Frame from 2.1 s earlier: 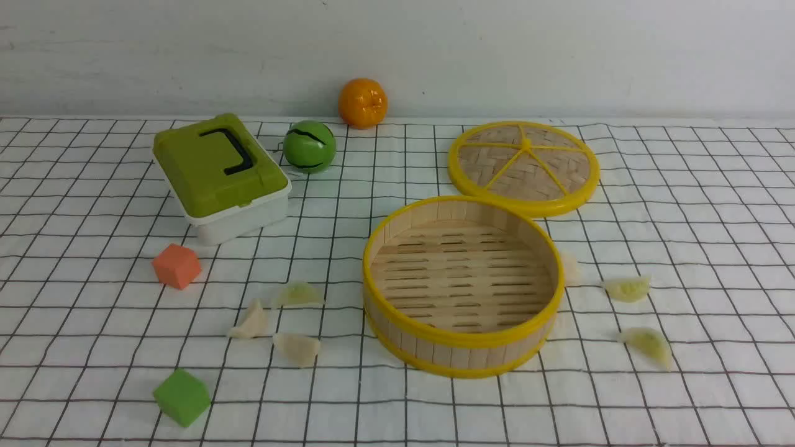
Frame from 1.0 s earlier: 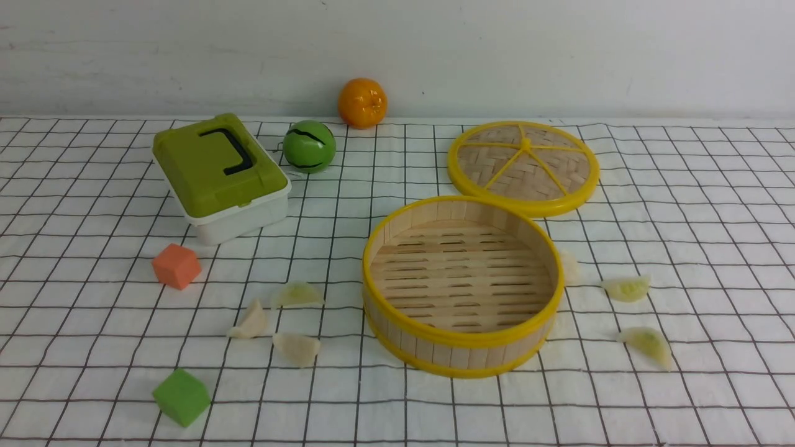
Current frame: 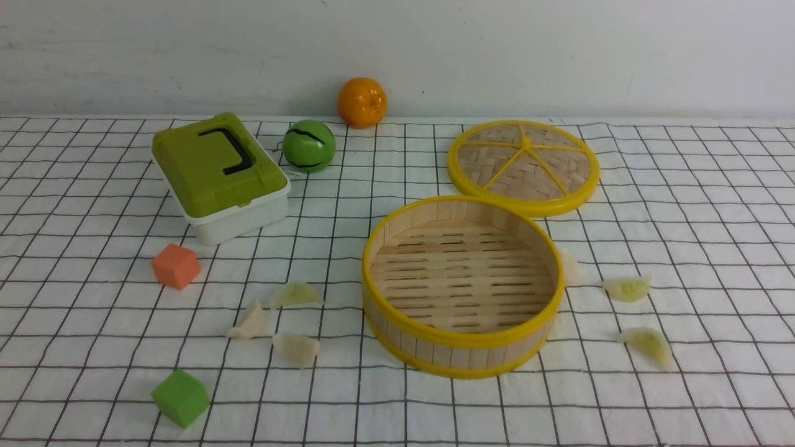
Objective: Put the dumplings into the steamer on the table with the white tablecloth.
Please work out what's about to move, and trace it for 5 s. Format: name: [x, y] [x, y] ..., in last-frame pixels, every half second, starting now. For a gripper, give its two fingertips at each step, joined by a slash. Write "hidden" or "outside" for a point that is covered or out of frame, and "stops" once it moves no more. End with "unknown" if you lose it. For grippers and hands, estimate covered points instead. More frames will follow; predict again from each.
pale green dumpling: [298, 294] [298, 294] [298, 294] [298, 294] [298, 294] [297, 295] [337, 284] [387, 269] [421, 258] [427, 255] [427, 255]
robot's left gripper: outside outside [127, 271]/[127, 271] [291, 253]/[295, 254] [283, 249]/[309, 277] [294, 290]/[304, 300] [306, 197]/[322, 199] [412, 238]/[428, 240] [408, 257]/[434, 258] [395, 144]/[417, 147] [281, 201]/[281, 201]
robot's right gripper: outside outside outside [771, 387]/[772, 386] [740, 394]/[741, 392] [731, 387]/[733, 385] [729, 382]/[731, 380] [727, 380]/[730, 378] [727, 380]/[730, 377] [740, 421]/[744, 420] [681, 322]/[687, 320]

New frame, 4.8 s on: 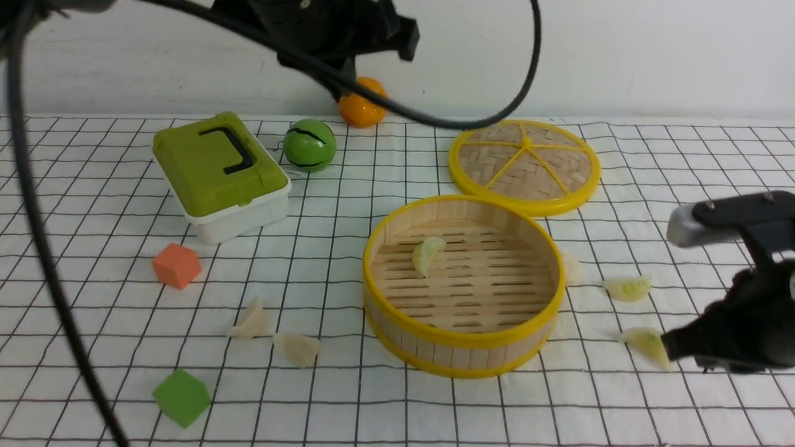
pale green dumpling: [648, 345] [648, 345] [655, 350] [575, 238] [461, 265] [457, 258] stops
pale green dumpling: [627, 288] [627, 288] [627, 288] [627, 288] [627, 288] [627, 288] [627, 288] [627, 288] [620, 271] [571, 213] [488, 252]
robot's left gripper: [343, 84]/[343, 84] [222, 344]/[222, 344] [136, 397]/[136, 397] [159, 415]/[159, 415] [170, 410]/[170, 410] [173, 410]/[174, 410] [181, 404]/[182, 404] [187, 399]/[189, 400] [190, 406]/[193, 407] [193, 419]/[197, 420] [196, 423]/[200, 424]
robot's right gripper: [697, 353]/[701, 353] [635, 325]/[663, 312] [633, 339]/[647, 333] [528, 194]/[543, 192] [447, 255]/[461, 252] [439, 240]/[468, 235] [572, 208]/[605, 196] [621, 294]/[630, 272] [621, 305]/[625, 291] [535, 197]/[551, 200] [474, 243]/[489, 245]

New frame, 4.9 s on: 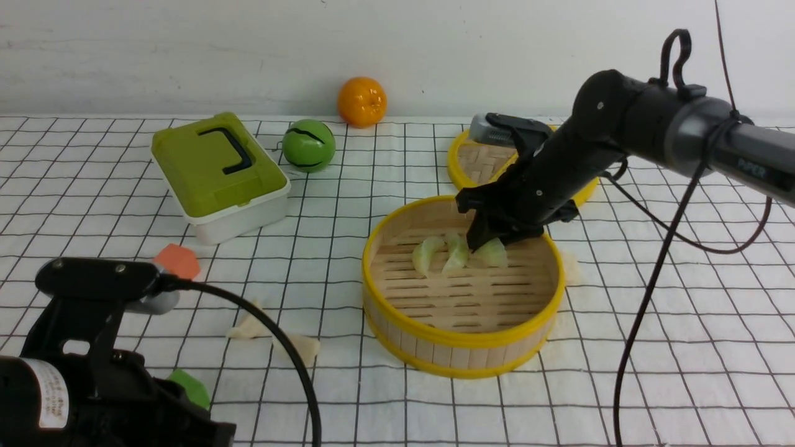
white dumpling: [566, 267] [566, 267] [566, 267] [570, 269] [576, 246] [519, 246] [442, 305] stops
white dumpling: [250, 322] [250, 322] [250, 322] [250, 322] [250, 322] [250, 322] [250, 322] [250, 322] [250, 322] [250, 322] [349, 278]
robot's left gripper: [196, 423]/[200, 424] [195, 423]/[201, 424] [202, 411]/[208, 412] [202, 411]/[208, 412] [201, 411]/[209, 412] [201, 411]/[209, 413] [200, 411]/[210, 413] [219, 355]/[225, 356] [248, 301]/[281, 304] [249, 314]/[272, 316] [281, 253]/[300, 251]
robot's right gripper: [472, 240]/[488, 241] [467, 235]/[497, 239] [576, 198]/[612, 197] [553, 261]/[583, 264] [575, 269]/[597, 268] [462, 230]/[484, 228] [428, 296]/[450, 292] [412, 260]/[457, 252] [526, 217]/[571, 197] [639, 353]/[681, 332] [780, 302]/outside

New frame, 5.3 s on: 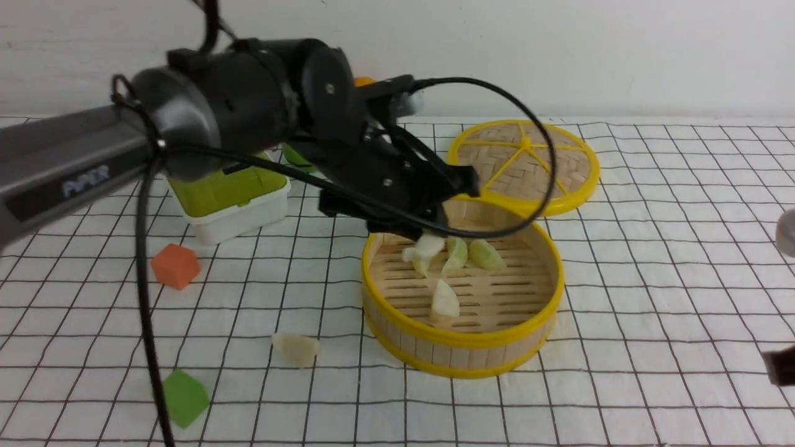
white dumpling: [424, 246] [488, 288] stops
white dumpling: [297, 349] [297, 349] [297, 349] [297, 349] [297, 349] [298, 349] [303, 351] [314, 348] [325, 344] [325, 344] [352, 325]
robot's left gripper: [427, 231]/[447, 229] [490, 272]/[508, 271] [464, 277]/[493, 274] [451, 217]/[490, 214] [283, 284]/[316, 287] [277, 319]/[304, 345] [307, 336]/[316, 353] [299, 318]/[312, 323] [358, 246]/[358, 246] [308, 315]/[339, 315] [312, 339]/[335, 340]
robot's right gripper: outside outside outside outside [794, 350]/outside [787, 351]/outside [782, 351]/[794, 349] [779, 350]/[793, 348] stops

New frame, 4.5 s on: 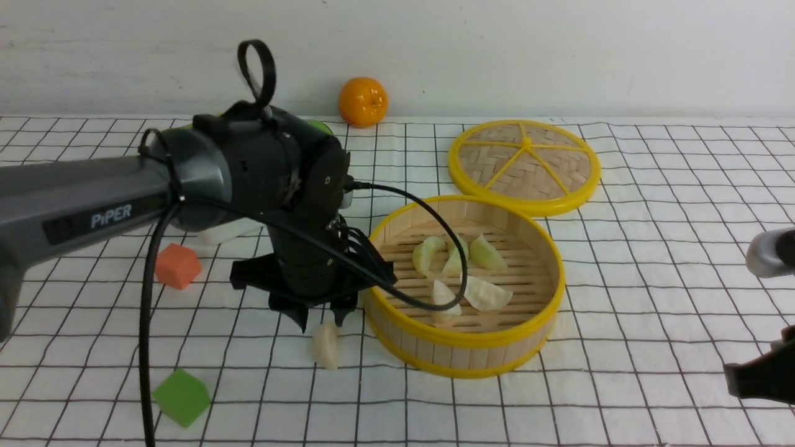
white dumpling: [325, 344] [352, 325] [379, 307] [401, 293] [406, 297] stops
robot's left gripper: [308, 315]/[339, 315] [312, 339]/[335, 340] [364, 228]/[388, 227] [392, 286]/[414, 284] [396, 292]/[418, 292] [394, 288]/[429, 289] [331, 39]/[331, 39] [126, 169]/[126, 169] [44, 358]/[44, 358] [56, 373]/[56, 373] [56, 374]/[56, 374]
robot's right gripper: [775, 351]/[791, 349] [773, 351]/[791, 349] [774, 352]/[793, 350] [773, 352]/[794, 349] [768, 351]/[789, 348] [766, 352]/[788, 350] outside outside outside [779, 286]/[782, 284] outside

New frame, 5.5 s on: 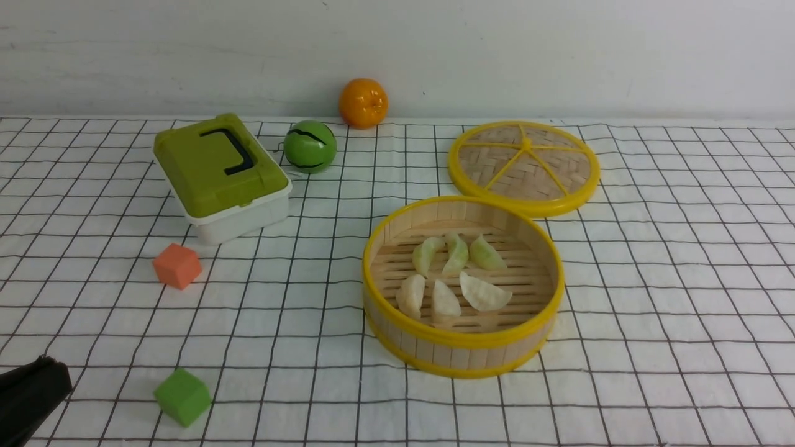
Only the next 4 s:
robot's left gripper: [56, 375]/[57, 376] [57, 378]/[60, 380] [56, 379]/[61, 381] [5, 406]/[8, 407] outside stops

